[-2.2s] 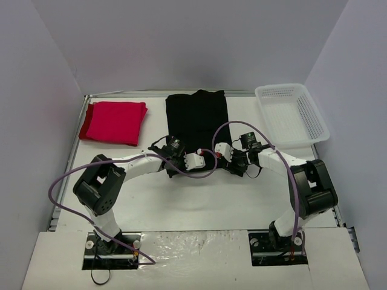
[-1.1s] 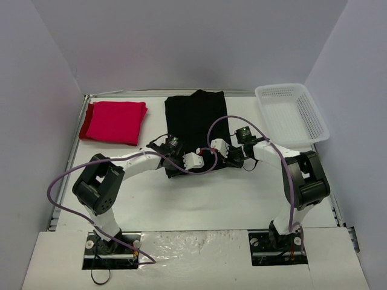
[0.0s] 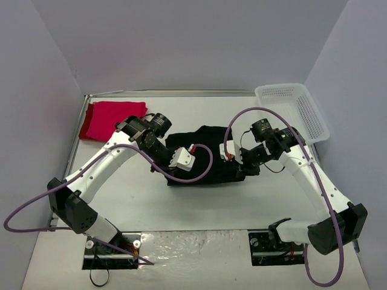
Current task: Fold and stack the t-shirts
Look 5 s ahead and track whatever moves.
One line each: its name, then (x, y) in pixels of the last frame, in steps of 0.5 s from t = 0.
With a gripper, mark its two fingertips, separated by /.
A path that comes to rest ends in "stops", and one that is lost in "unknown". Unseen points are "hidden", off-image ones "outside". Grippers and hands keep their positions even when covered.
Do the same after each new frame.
black t-shirt: (203, 157) (198, 159) (201, 152) (202, 148) stops
left gripper: (154, 170)/(158, 171) (151, 161)/(155, 162) (159, 138)/(164, 139) (163, 135)/(170, 131) (154, 149)/(162, 137) (144, 162)/(155, 143) (134, 171)/(146, 147) (131, 166)/(134, 141) (131, 163)/(130, 138) (140, 158)/(138, 136) (149, 153)/(147, 134)
right gripper: (239, 173)/(244, 175) (231, 148)/(235, 150) (229, 130)/(235, 133) (221, 120)/(234, 129) (228, 131)/(240, 145) (235, 143)/(246, 161) (228, 153)/(241, 173) (192, 169)/(212, 178) (170, 189)/(193, 191) (167, 184)/(186, 185) (167, 175)/(180, 176)

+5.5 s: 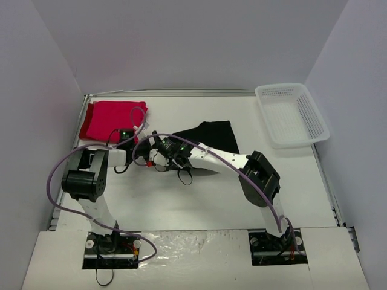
black t-shirt: (202, 149) (202, 149) (203, 150) (202, 149) (193, 135) (174, 129) (157, 124) (143, 122) (132, 118) (123, 113) (122, 120)
left gripper: (158, 148)/(155, 132) (164, 143)/(162, 131) (169, 138)/(167, 130) (172, 134)/(171, 130) (179, 124)/(178, 120) (161, 119)/(163, 116) (146, 111)/(149, 109) (136, 101)/(140, 99) (126, 93)/(130, 91) (110, 87)/(114, 85) (101, 103)/(111, 88)
right gripper: (167, 167)/(175, 169) (167, 166)/(174, 168) (166, 169)/(177, 171) (183, 178)/(207, 181) (224, 156)/(243, 171) (219, 165)/(236, 181) (215, 172)/(232, 188) stops

